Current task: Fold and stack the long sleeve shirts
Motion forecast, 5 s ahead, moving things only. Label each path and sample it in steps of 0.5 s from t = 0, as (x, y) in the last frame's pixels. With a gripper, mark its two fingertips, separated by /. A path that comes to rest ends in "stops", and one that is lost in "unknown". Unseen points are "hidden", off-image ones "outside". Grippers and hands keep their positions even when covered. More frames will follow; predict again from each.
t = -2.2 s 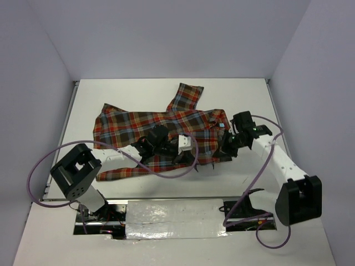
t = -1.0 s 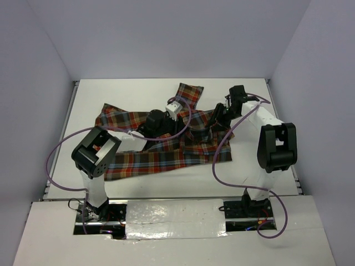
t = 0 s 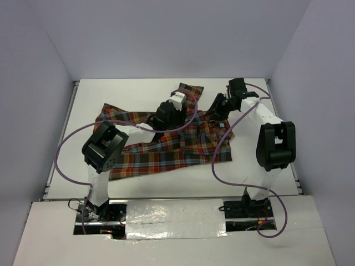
robot's left gripper: (178, 112)/(187, 116) (188, 142)/(190, 147) (188, 155)/(189, 161) (190, 159)/(190, 159) (191, 159)/(191, 159) (190, 160)/(189, 170) (190, 151)/(191, 167) (181, 138)/(188, 146) (179, 141)/(186, 145) (183, 142)/(183, 142) (182, 140)/(182, 140)
robot's right gripper: (205, 116)/(209, 119) (211, 141)/(217, 144) (212, 144)/(219, 147) (215, 147)/(215, 147) (217, 150)/(217, 150) (214, 155)/(218, 157) (213, 151)/(219, 153) (209, 134)/(216, 136) (213, 136)/(220, 139) (215, 139)/(215, 139) (216, 135)/(216, 135)

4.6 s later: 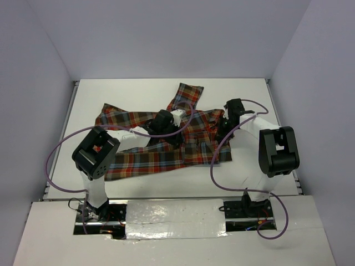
robot's left gripper: (183, 141)/(183, 141) (182, 140)/(182, 140) (176, 138)/(184, 143) (117, 118)/(130, 120) (84, 150)/(101, 151) (89, 156)/(104, 158) (85, 138)/(101, 140) (93, 106)/(107, 106) (105, 105)/(116, 104) (111, 107)/(117, 106) (114, 104)/(114, 104)
robot's right gripper: (215, 139)/(215, 139) (215, 135)/(215, 135) (214, 130)/(226, 134) (227, 153)/(237, 161) (223, 151)/(228, 156) (228, 158)/(228, 158) (227, 161)/(238, 175) (217, 88)/(230, 97) (194, 91)/(202, 100) (193, 94)/(193, 94) (198, 77)/(198, 77)

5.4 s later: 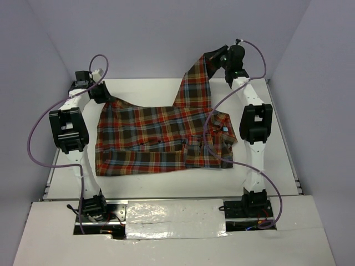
plaid long sleeve shirt: (165, 132) (165, 131) (165, 129) (165, 127) (165, 130) (164, 135) (164, 138) (164, 139) (164, 140) (164, 139) (164, 132)
robot's left gripper: (114, 100)/(114, 100) (110, 99)/(110, 99) (111, 100)/(111, 100) (111, 99)/(111, 99) (113, 103)/(113, 103) (111, 113)/(111, 113) (111, 128)/(115, 132) (110, 121)/(115, 127) (109, 126)/(113, 133) (109, 119)/(109, 119) (106, 101)/(106, 101)
robot's right gripper: (204, 55)/(204, 55) (210, 59)/(210, 59) (215, 48)/(215, 48) (216, 42)/(216, 42) (213, 63)/(213, 63) (221, 81)/(221, 81) (217, 113)/(217, 113) (217, 113)/(217, 113) (217, 113)/(217, 113) (218, 103)/(218, 103) (223, 69)/(223, 69)

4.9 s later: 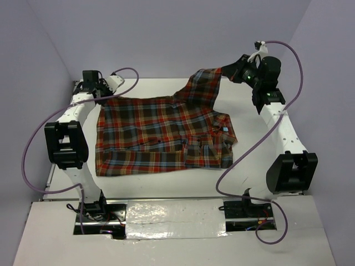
plaid long sleeve shirt: (164, 132) (165, 134) (164, 142) stops
robot's left gripper: (106, 98)/(106, 98) (106, 104)/(106, 104) (109, 130)/(109, 130) (104, 122)/(104, 122) (104, 133)/(104, 133) (105, 132)/(106, 143) (120, 111)/(123, 124) (149, 118)/(152, 131) (152, 120)/(154, 132) (200, 137)/(203, 147) (213, 137)/(218, 146)
robot's right gripper: (222, 68)/(222, 68) (227, 71)/(227, 71) (228, 113)/(228, 113) (233, 121)/(233, 121) (228, 135)/(228, 135) (221, 141)/(233, 148) (235, 148)/(241, 157) (233, 147)/(237, 154) (240, 151)/(240, 151) (234, 144)/(234, 144) (232, 146)/(232, 146)

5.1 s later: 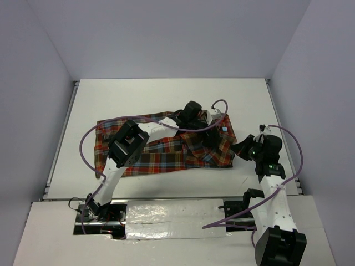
robot's left gripper: (215, 140)/(219, 148) (220, 148)/(220, 148) (215, 145)/(215, 145) (208, 152)/(208, 152) (205, 156)/(205, 156) (201, 138)/(201, 138) (193, 128)/(193, 128) (189, 122)/(189, 122) (188, 115)/(188, 115) (183, 127)/(183, 127) (188, 131)/(188, 131)
robot's right gripper: (232, 146)/(232, 146) (232, 147)/(232, 147) (230, 140)/(230, 140) (227, 146)/(227, 146) (223, 152)/(223, 152) (221, 133)/(221, 133) (210, 121)/(210, 121) (205, 113)/(205, 113) (205, 107)/(205, 107) (203, 120)/(207, 120) (207, 118)/(213, 118)

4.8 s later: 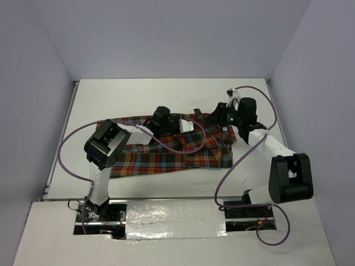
robot's left gripper: (189, 126)/(189, 126) (190, 127)/(190, 127) (188, 123)/(188, 123) (175, 113)/(182, 126) (168, 112)/(179, 123) (170, 125)/(177, 133) (183, 130)/(188, 142) (185, 133)/(188, 140) (187, 131)/(190, 139) (189, 137)/(189, 137) (192, 131)/(192, 131)
robot's right gripper: (206, 118)/(210, 118) (207, 120)/(212, 121) (200, 107)/(207, 110) (199, 115)/(207, 118) (208, 130)/(216, 134) (209, 138)/(217, 140) (206, 130)/(213, 131) (205, 132)/(208, 133) (206, 131)/(206, 131) (206, 129)/(206, 129) (211, 127)/(211, 127)

